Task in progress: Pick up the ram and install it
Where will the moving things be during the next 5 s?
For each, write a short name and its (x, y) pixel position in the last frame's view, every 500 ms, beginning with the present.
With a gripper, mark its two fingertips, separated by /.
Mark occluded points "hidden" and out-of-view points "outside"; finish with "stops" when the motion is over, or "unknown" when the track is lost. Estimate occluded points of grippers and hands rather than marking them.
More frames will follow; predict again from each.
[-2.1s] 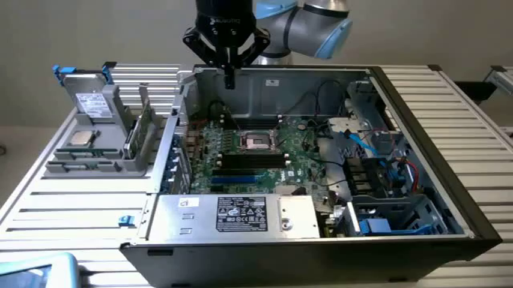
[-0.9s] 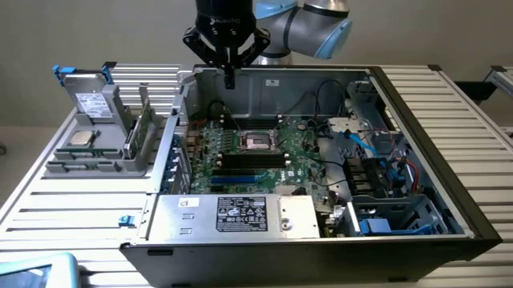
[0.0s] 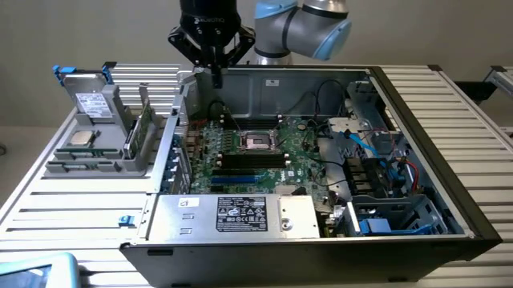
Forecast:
gripper: (220, 84)/(219, 84) (207, 84)/(206, 84) (193, 83)/(193, 83) (181, 83)/(180, 83) (169, 83)/(169, 83) (156, 83)/(156, 83) (143, 84)/(142, 84) (129, 84)/(129, 84) (116, 84)/(116, 84) (103, 84)/(103, 84) (89, 85)/(89, 85)

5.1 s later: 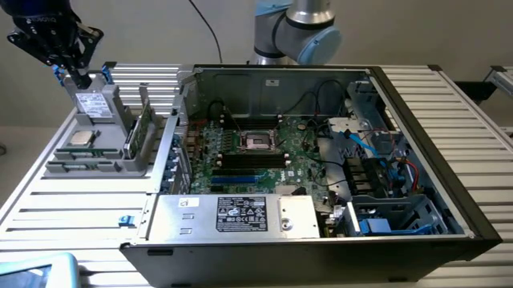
gripper: (87, 85)/(86, 85) (73, 85)/(73, 85) (59, 86)/(59, 86) (46, 86)/(45, 86) (40, 86)/(40, 86) (36, 86)/(36, 86) stops

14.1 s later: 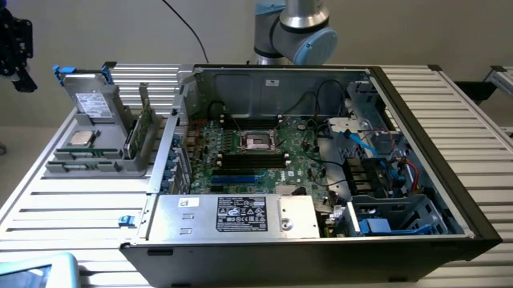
gripper: (27, 89)/(27, 90) (28, 88)/(26, 91) (33, 84)/(20, 95) (36, 82)/(18, 97) (41, 86)/(24, 102) (46, 91)/(29, 107) (51, 95)/(35, 111) (55, 100)/(39, 115) (58, 104)/(43, 120) (62, 107)/(47, 123) (66, 111)/(52, 127)

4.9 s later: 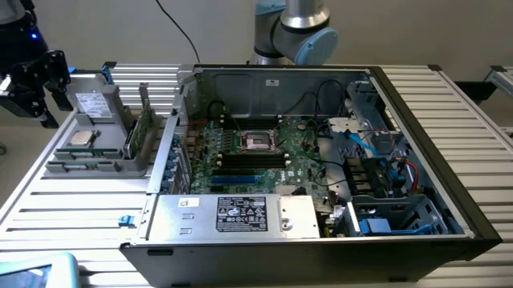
gripper: (65, 110)/(51, 126) (68, 114)/(55, 129) (71, 117)/(58, 133) (73, 120)/(60, 136) (74, 123)/(61, 139) (75, 126)/(63, 142) (77, 130)/(65, 146) (79, 134)/(67, 150) (82, 137)/(70, 153) (83, 139)/(72, 155) (84, 144)/(74, 160)

